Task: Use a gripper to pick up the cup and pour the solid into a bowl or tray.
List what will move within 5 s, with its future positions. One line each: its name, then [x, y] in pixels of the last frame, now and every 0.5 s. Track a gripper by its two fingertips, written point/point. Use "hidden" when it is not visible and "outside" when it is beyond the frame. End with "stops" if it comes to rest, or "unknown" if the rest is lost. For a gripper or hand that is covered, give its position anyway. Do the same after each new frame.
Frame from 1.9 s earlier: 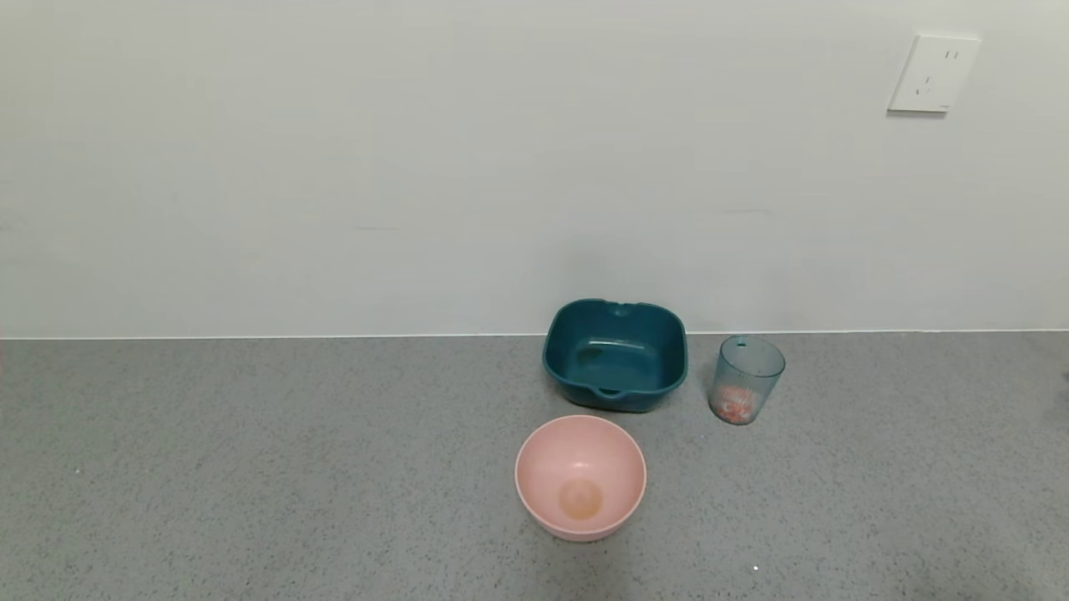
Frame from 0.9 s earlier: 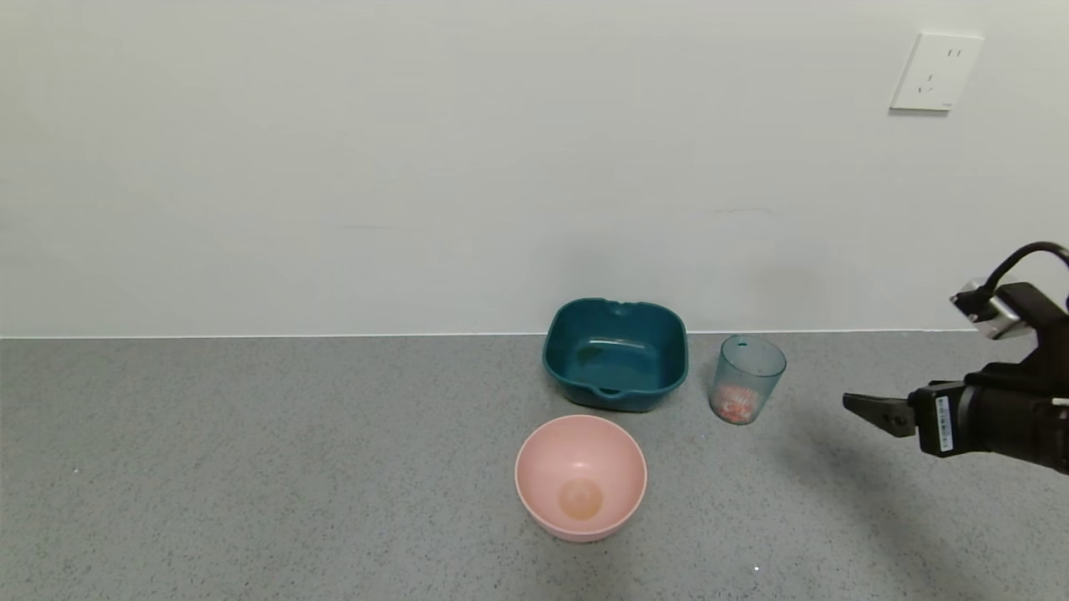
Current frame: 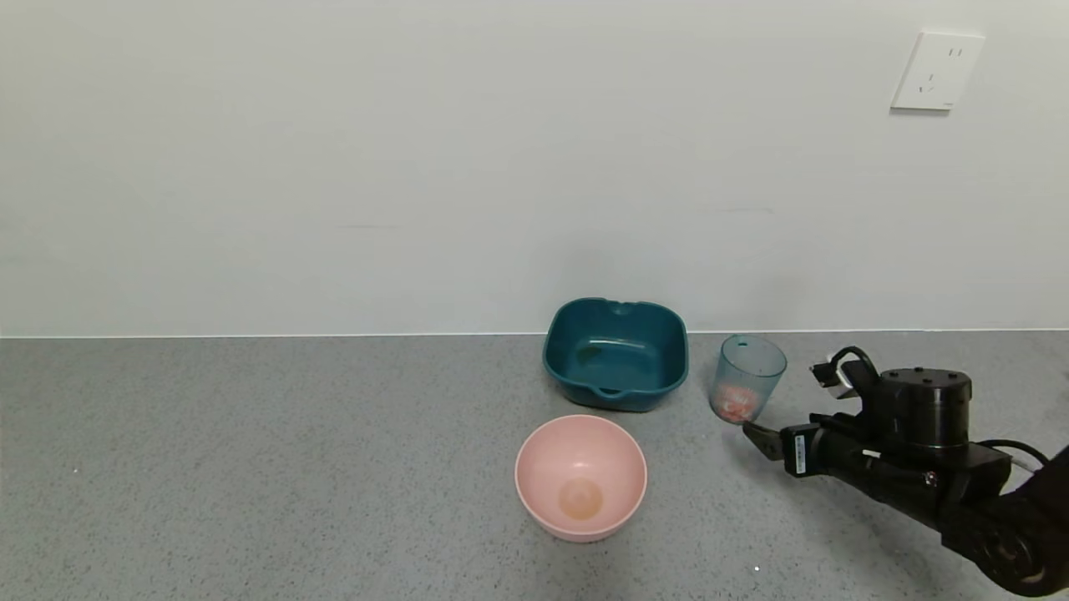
translucent blue cup: [747, 379] [747, 379] [747, 379] [747, 379] [743, 377] [744, 374] [747, 372] [750, 366] [752, 339] [753, 296] [736, 294]
robot's right gripper: [751, 427]/[815, 418] [737, 411]/[798, 404] [724, 398]/[782, 391] [715, 381]/[773, 375] [708, 375]/[765, 369] [714, 375]/[760, 371] [716, 374]/[762, 370] [720, 369]/[768, 362] [728, 357]/[776, 340] [732, 303]/[780, 273] [727, 308]/[766, 271]

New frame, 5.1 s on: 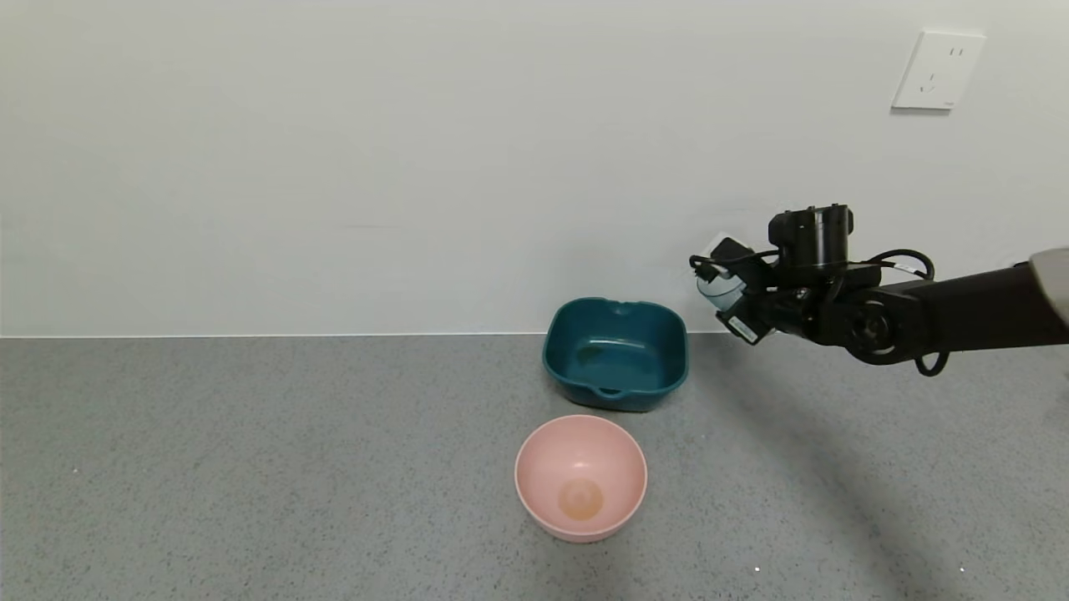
translucent blue cup: [733, 296] [699, 291] [687, 283] [682, 285] [683, 288] [689, 288] [695, 289] [690, 290] [695, 290] [702, 286] [715, 287]
robot's right gripper: [725, 310]/[762, 271] [697, 314]/[723, 270] [691, 298]/[700, 250] [690, 302]/[685, 255] [694, 306]/[678, 259] [699, 311]/[676, 266] [709, 310]/[680, 266] [708, 311]/[678, 267] [712, 312]/[682, 268] [718, 310]/[688, 265] [727, 309]/[699, 262]

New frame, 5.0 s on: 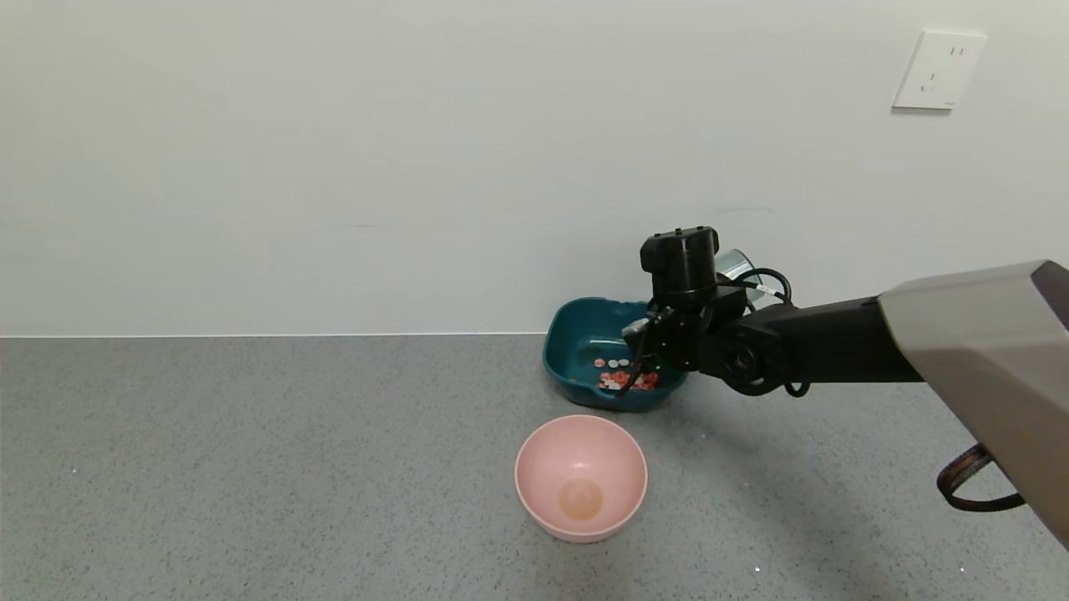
translucent blue cup: [715, 287] [732, 315] [752, 298] [765, 317] [776, 342] [782, 354] [782, 351] [785, 351] [785, 357] stops
robot's right gripper: [727, 309]/[699, 262] [741, 340]/[731, 287] [740, 328]/[758, 274] [756, 332]/[794, 283] [756, 355]/[811, 329] [747, 356]/[807, 347] [745, 349]/[803, 344] [755, 348]/[811, 350] [756, 353]/[808, 356] [752, 359]/[803, 362] [749, 362]/[805, 366]

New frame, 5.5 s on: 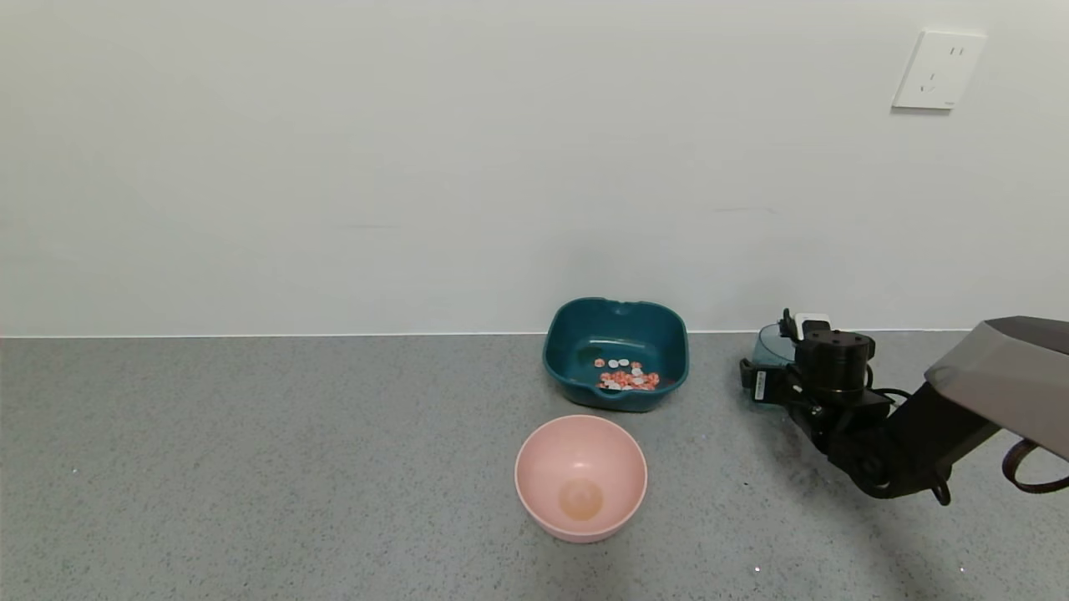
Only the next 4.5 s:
robot's right gripper: [748, 362]/[808, 366] [752, 367]/[815, 368] [784, 362]/[856, 358] [882, 337]/[975, 322] outside outside outside outside outside outside

